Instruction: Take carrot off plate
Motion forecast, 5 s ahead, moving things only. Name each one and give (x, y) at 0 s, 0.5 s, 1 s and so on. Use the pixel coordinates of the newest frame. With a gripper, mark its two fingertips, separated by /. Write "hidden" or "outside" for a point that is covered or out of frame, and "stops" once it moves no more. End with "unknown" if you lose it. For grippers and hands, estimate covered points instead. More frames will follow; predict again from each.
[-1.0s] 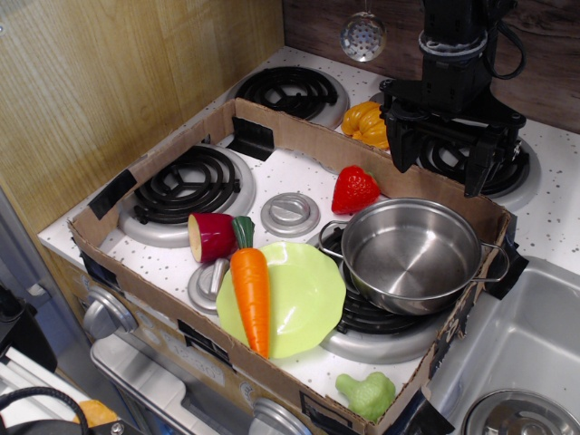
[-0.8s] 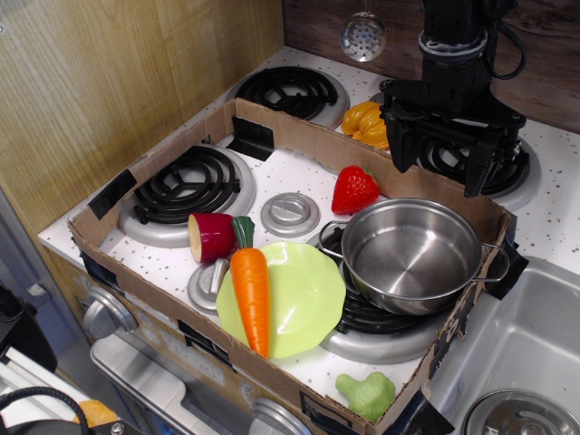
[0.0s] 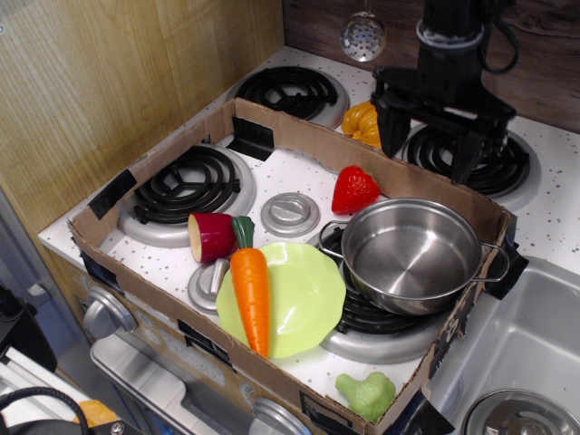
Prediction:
orange toy carrot: (251, 285) (251, 285) (251, 285) (251, 285) (251, 285) (251, 285) (251, 285) (257, 268) (269, 228) (245, 161) (227, 120)
black robot gripper: (390, 157)/(459, 182) (355, 173)/(433, 184) (310, 197)/(392, 191) (254, 240)/(337, 231) (222, 283)/(303, 268) (213, 297)/(289, 281) (223, 309)/(292, 295) (231, 289)/(291, 277) (244, 250)/(299, 239) (221, 177)/(271, 181) (215, 122)/(251, 138)

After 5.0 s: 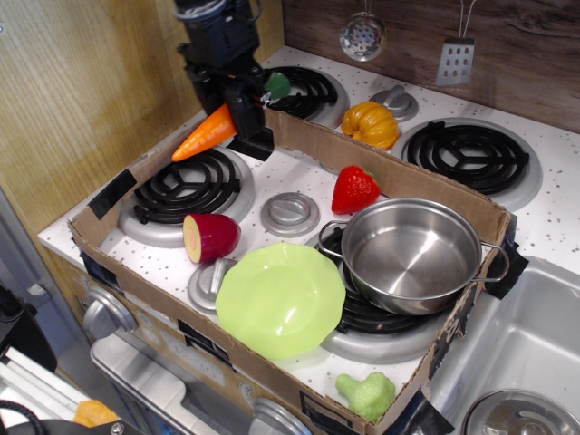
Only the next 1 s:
orange toy carrot: (227, 120) (256, 134) (274, 156)
black robot gripper: (215, 122)/(251, 138) (238, 141)/(277, 153) (253, 169)/(296, 173)

